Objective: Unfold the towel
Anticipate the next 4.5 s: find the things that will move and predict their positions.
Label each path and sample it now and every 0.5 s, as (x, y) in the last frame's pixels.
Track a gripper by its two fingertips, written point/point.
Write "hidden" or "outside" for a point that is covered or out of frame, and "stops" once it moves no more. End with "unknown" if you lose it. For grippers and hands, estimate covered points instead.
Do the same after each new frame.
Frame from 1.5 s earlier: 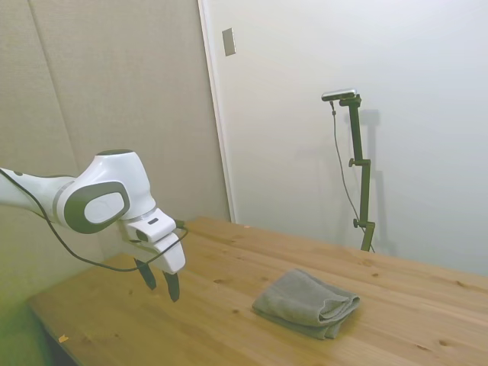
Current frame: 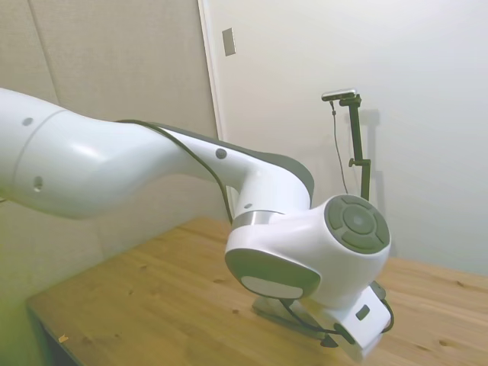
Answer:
grey towel: (307, 303) (307, 303) (307, 303) (307, 303) (305, 302) (297, 296) (290, 291) (284, 290) (279, 294) (274, 297)
gripper: (324, 341)/(293, 306) (318, 328)/(289, 297) (321, 332)/(293, 301) (324, 328)/(304, 305) (321, 325)/(309, 312) (300, 287)/(300, 287) (247, 253)/(247, 253) (220, 250)/(220, 250) (217, 258)/(217, 258) (220, 266)/(209, 262)

